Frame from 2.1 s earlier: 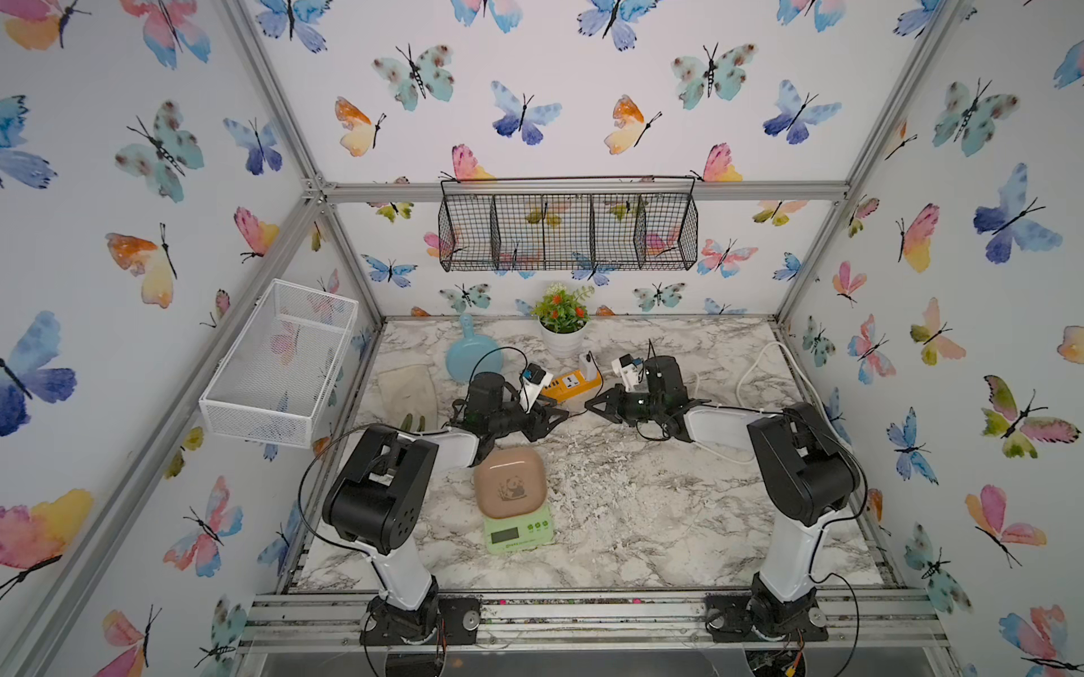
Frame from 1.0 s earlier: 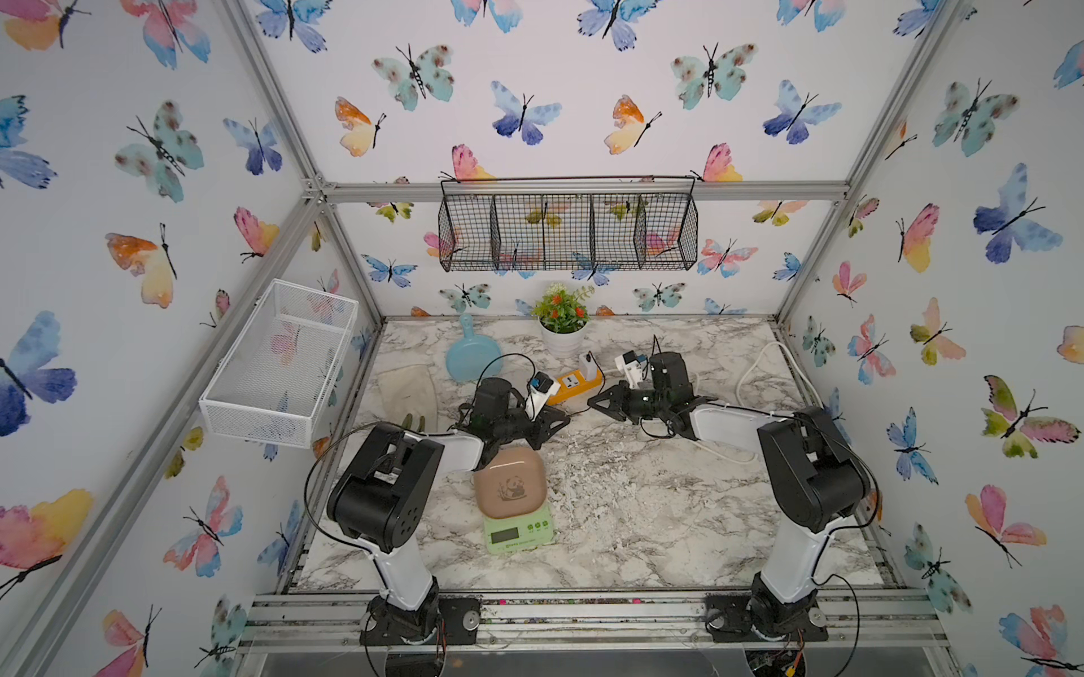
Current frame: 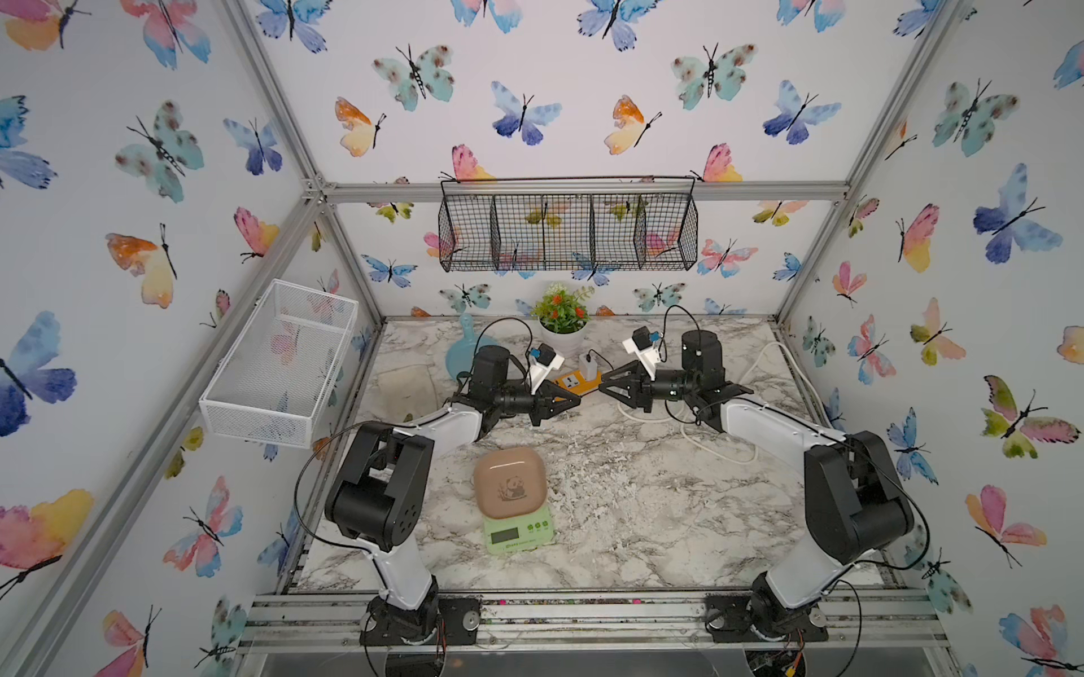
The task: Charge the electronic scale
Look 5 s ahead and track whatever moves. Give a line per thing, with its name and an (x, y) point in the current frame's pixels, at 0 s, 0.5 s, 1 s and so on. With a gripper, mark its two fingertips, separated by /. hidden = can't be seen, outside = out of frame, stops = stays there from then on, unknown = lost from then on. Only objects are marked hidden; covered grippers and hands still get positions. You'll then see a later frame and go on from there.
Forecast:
green electronic scale with pink tray: (515, 499) (515, 499) (515, 499) (515, 499) (515, 499) (515, 499) (515, 499) (515, 499) (515, 499) (515, 475) (516, 415)
left gripper: (581, 399)/(579, 403) (585, 392)/(583, 396) (587, 390)/(585, 394) (588, 390)/(587, 393) (591, 391)/(589, 394) (586, 384)/(593, 399) (541, 384)/(541, 402) (506, 422)/(511, 443) (489, 460)/(497, 483) (486, 451)/(491, 469) (488, 402)/(486, 415)
right gripper: (603, 374)/(598, 389) (588, 371)/(590, 387) (588, 379)/(591, 392) (587, 384)/(591, 394) (586, 386)/(589, 391) (584, 388)/(586, 391) (586, 379)/(587, 383) (585, 376)/(586, 379) (584, 374)/(586, 378) (585, 377)/(586, 381) (586, 386)/(588, 389)

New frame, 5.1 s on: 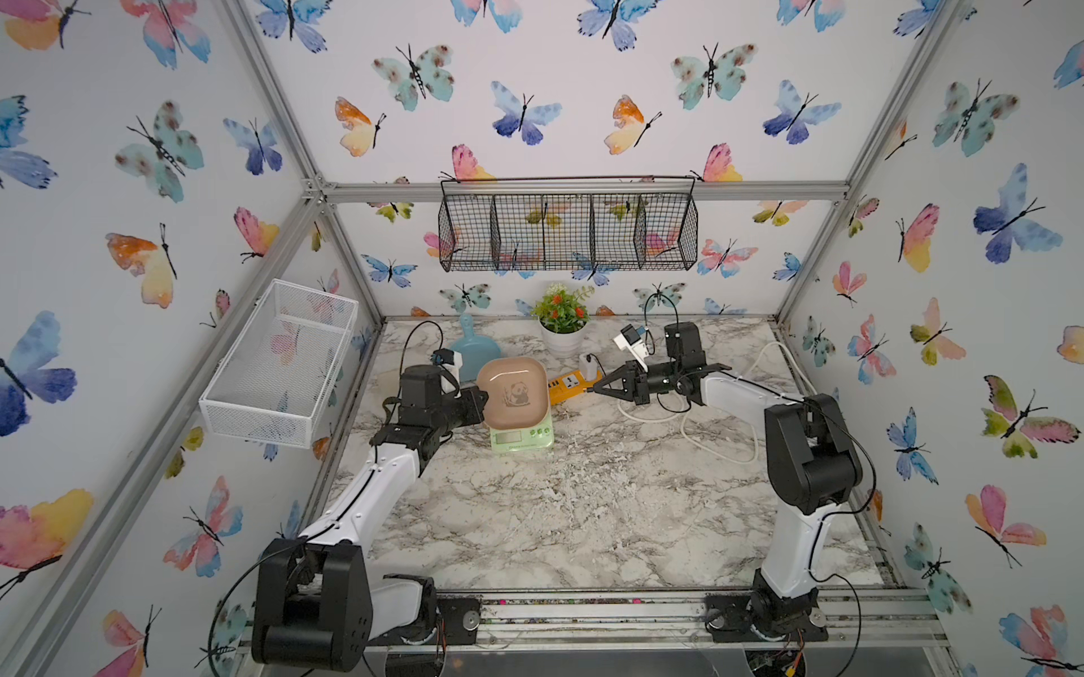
green electronic scale with pink tray: (517, 403) (534, 377) stops
left gripper: (488, 393)/(484, 405) (510, 366)/(505, 374) stops

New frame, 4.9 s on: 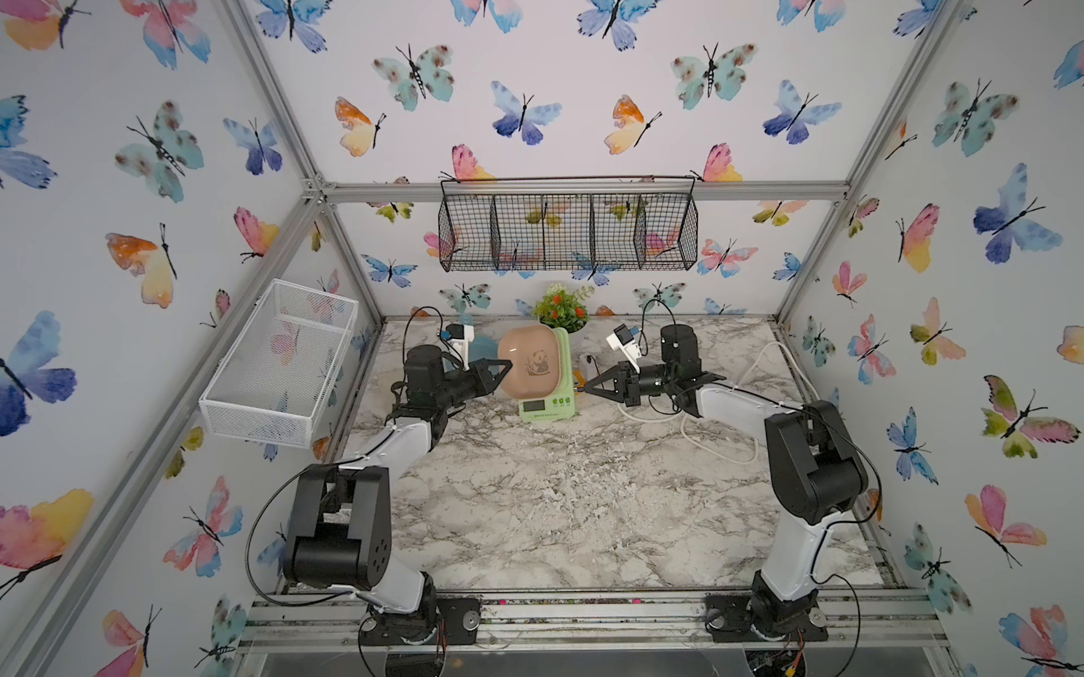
green electronic scale with pink tray: (539, 372) (538, 371) (537, 371) (536, 374) (540, 390) (550, 409) (562, 421) (570, 427) stops
black charging cable: (598, 374) (598, 374) (598, 375) (598, 378) (601, 388) (605, 398) stops
left gripper: (513, 361)/(510, 367) (512, 360)/(509, 366) (512, 359)/(509, 366) (512, 362)/(509, 370) (516, 378)/(511, 390) (525, 395)/(520, 409) (535, 403)/(534, 417) (542, 404)/(544, 418) (542, 389)/(547, 406) (497, 375)/(476, 383) (441, 402)/(388, 417)
right gripper: (576, 388)/(578, 391) (576, 388)/(578, 391) (575, 388)/(578, 392) (573, 391)/(579, 397) (574, 394)/(581, 402) (580, 390)/(588, 402) (587, 382)/(602, 396) (591, 377)/(610, 393) (602, 371)/(620, 389) (657, 366)/(659, 389) (710, 387)/(701, 411)

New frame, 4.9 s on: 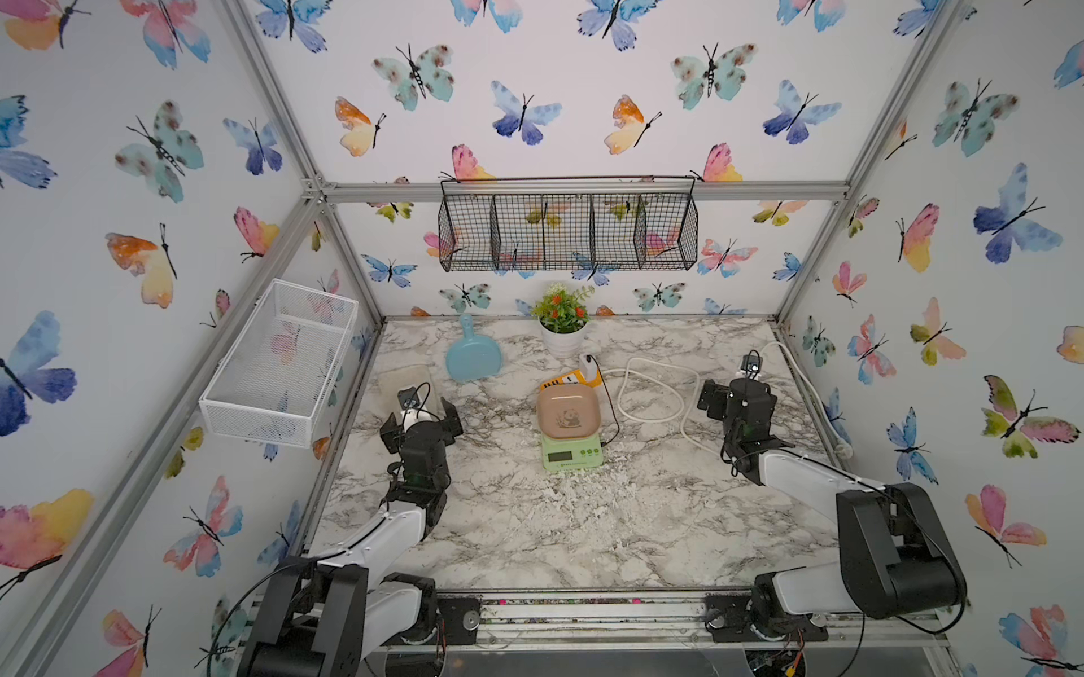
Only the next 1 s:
right gripper: (706, 383)/(698, 406) (725, 405)/(713, 432) (706, 410)/(700, 442)

